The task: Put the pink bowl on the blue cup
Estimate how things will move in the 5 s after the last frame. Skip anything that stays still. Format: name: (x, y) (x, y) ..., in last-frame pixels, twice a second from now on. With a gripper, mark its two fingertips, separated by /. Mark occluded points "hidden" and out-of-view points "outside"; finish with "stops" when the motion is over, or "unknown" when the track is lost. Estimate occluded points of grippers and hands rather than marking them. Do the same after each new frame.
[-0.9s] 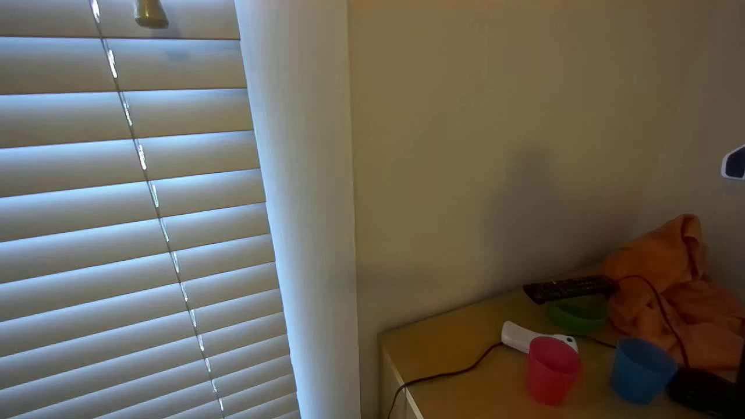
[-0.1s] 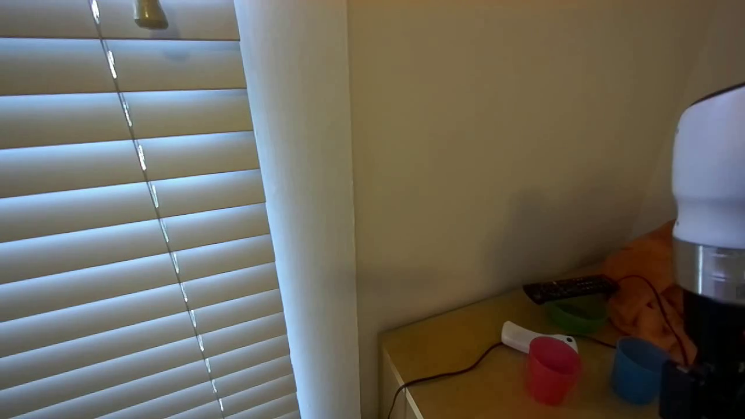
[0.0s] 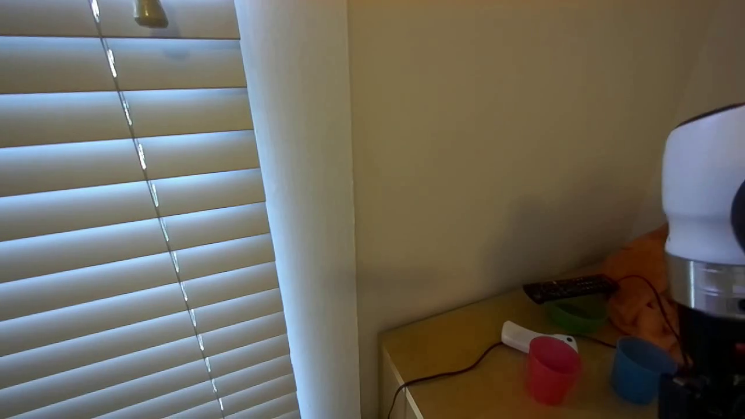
pink bowl: hidden hidden hidden hidden hidden hidden hidden (582, 405) (662, 365) (679, 328) (685, 314)
gripper: outside outside outside outside outside outside outside (625, 401)/(623, 401) (739, 353)/(734, 352) outside outside/(741, 332)

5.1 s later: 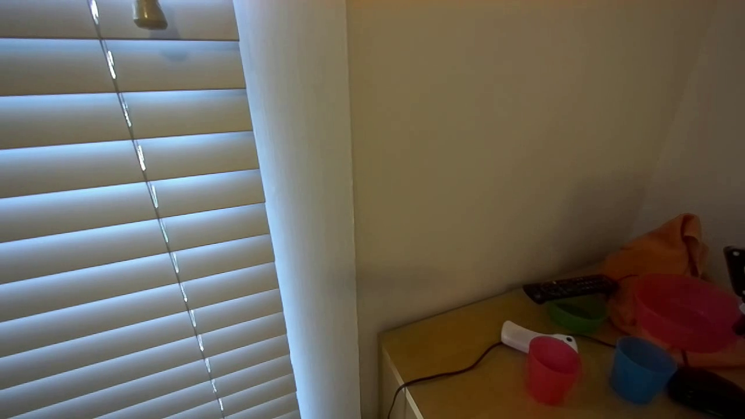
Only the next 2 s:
pink bowl: (687, 313) (675, 338) (664, 341) stops
gripper: outside/(742, 336) (727, 367)/(724, 364) (711, 367)/(708, 365) (702, 363)/(699, 361) (704, 368)/(696, 362)

